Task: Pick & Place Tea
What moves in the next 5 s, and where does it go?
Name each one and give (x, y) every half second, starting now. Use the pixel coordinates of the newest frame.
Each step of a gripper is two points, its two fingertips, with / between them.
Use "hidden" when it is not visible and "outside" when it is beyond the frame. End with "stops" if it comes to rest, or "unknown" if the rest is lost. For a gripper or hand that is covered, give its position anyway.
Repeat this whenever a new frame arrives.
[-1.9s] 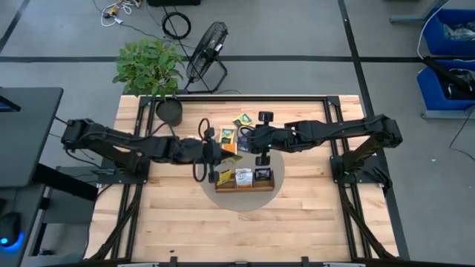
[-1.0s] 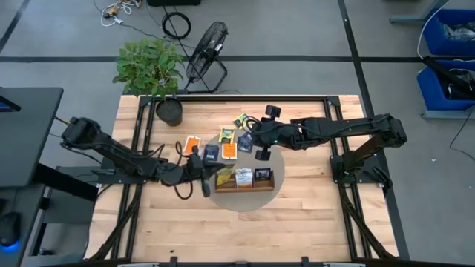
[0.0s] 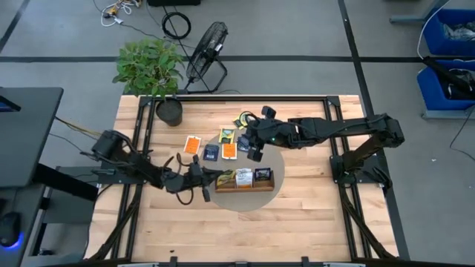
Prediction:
robot's left gripper: (223, 171)/(223, 172) (223, 173)/(223, 173) (221, 169)/(221, 169) (221, 170)/(222, 171) (222, 169)/(224, 174) (219, 162)/(222, 169) stops
robot's right gripper: (242, 135)/(245, 127) (242, 135)/(245, 127) (242, 136)/(245, 128) (242, 136)/(245, 128) (243, 134)/(246, 127) (248, 112)/(252, 109) (244, 119)/(250, 114) (244, 120)/(254, 116) (240, 117)/(249, 114) (260, 120)/(258, 110) (250, 121)/(245, 113)

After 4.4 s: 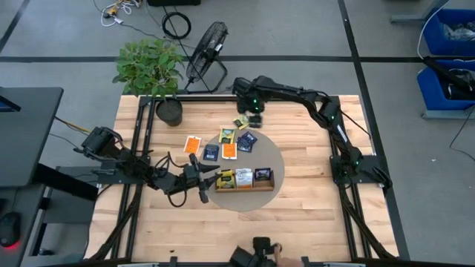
robot's left gripper: (220, 166)/(223, 174) (220, 166)/(223, 174) (222, 162)/(224, 170) (225, 154)/(228, 161) (231, 138)/(234, 144) (232, 128)/(234, 137) (229, 132)/(229, 143) (226, 130)/(226, 139) (229, 130)/(229, 139) (225, 127)/(223, 135) (225, 130)/(223, 138)
robot's right gripper: (256, 121)/(256, 111) (251, 120)/(246, 112) (248, 122)/(245, 113) (252, 113)/(252, 107) (262, 125)/(263, 121) (265, 138)/(266, 133) (259, 148)/(260, 140) (258, 151)/(258, 143) (256, 151)/(257, 142) (257, 153)/(257, 144) (258, 155)/(258, 146)

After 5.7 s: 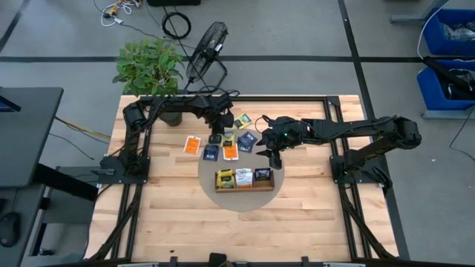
yellow-green tea bag: (228, 139) (225, 137) (225, 137) (225, 137) (224, 137) (225, 131) (226, 121) (235, 114) (237, 111) (240, 115) (244, 118)
robot's left gripper: (224, 133)/(224, 133) (221, 130)/(220, 133) (227, 131)/(222, 140) (226, 131)/(220, 141) (224, 134)/(220, 142) (221, 135)/(220, 135) (223, 117)/(223, 118) (236, 114)/(236, 114) (235, 111)/(235, 111) (242, 120)/(242, 120) (246, 120)/(246, 121)
robot's right gripper: (256, 154)/(257, 146) (256, 154)/(257, 146) (257, 154)/(257, 146) (257, 155)/(257, 146) (257, 155)/(257, 146) (257, 155)/(257, 146) (252, 149)/(253, 140) (247, 136)/(250, 127) (250, 130)/(255, 123) (247, 130)/(252, 122) (247, 129)/(251, 121)

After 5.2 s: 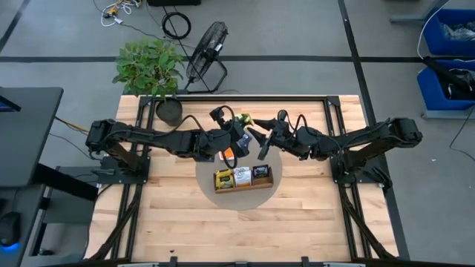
yellow-green tea bag: (246, 119) (247, 121) (252, 124) (259, 130) (253, 141) (246, 142) (244, 141) (244, 141) (242, 143) (239, 145) (232, 145)
robot's left gripper: (246, 120)/(246, 120) (246, 120)/(246, 120) (245, 126)/(246, 128) (238, 125)/(240, 131) (239, 135)/(240, 148) (244, 135)/(244, 149) (248, 139)/(249, 148) (250, 143)/(250, 144) (248, 143)/(248, 143) (243, 143)/(243, 143) (230, 145)/(230, 145)
robot's right gripper: (247, 128)/(252, 120) (249, 124)/(249, 124) (258, 125)/(258, 125) (267, 134)/(267, 134) (265, 143)/(265, 143) (251, 141)/(251, 141) (250, 140)/(250, 140) (251, 141)/(251, 141) (254, 143)/(254, 139) (261, 143)/(262, 133) (252, 147)/(252, 138)

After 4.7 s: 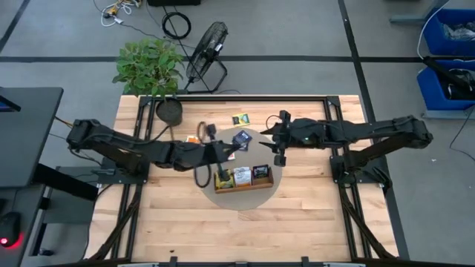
yellow-green tea bag: (237, 146) (228, 145) (227, 147) (226, 149) (226, 151) (227, 153) (229, 154) (226, 153) (227, 156) (226, 162) (224, 172)
robot's left gripper: (241, 145)/(241, 145) (222, 146)/(222, 146) (220, 149)/(220, 149) (219, 150)/(219, 150) (220, 147)/(221, 148) (223, 141)/(226, 150) (219, 141)/(224, 153) (220, 145)/(223, 154) (222, 152)/(222, 152) (221, 159)/(221, 159) (217, 168)/(217, 168)
robot's right gripper: (259, 143)/(260, 134) (250, 144)/(251, 135) (230, 152)/(228, 141) (230, 150)/(228, 141) (230, 151)/(230, 150) (239, 147)/(239, 147) (239, 150)/(239, 150) (233, 148)/(233, 148) (231, 152)/(231, 152) (232, 154)/(232, 154) (232, 153)/(232, 148)

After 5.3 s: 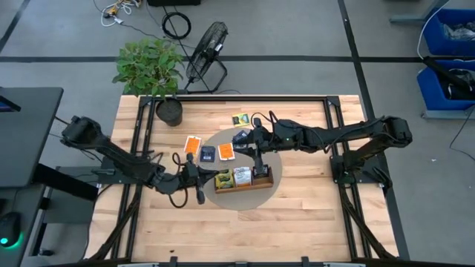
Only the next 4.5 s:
robot's right gripper: (233, 150)/(234, 143) (234, 151)/(235, 145) (234, 151)/(234, 144) (234, 150)/(234, 143) (235, 153)/(235, 146) (239, 134)/(241, 129) (244, 118)/(245, 112) (251, 122)/(251, 118) (245, 113)/(252, 107) (243, 118)/(251, 113)

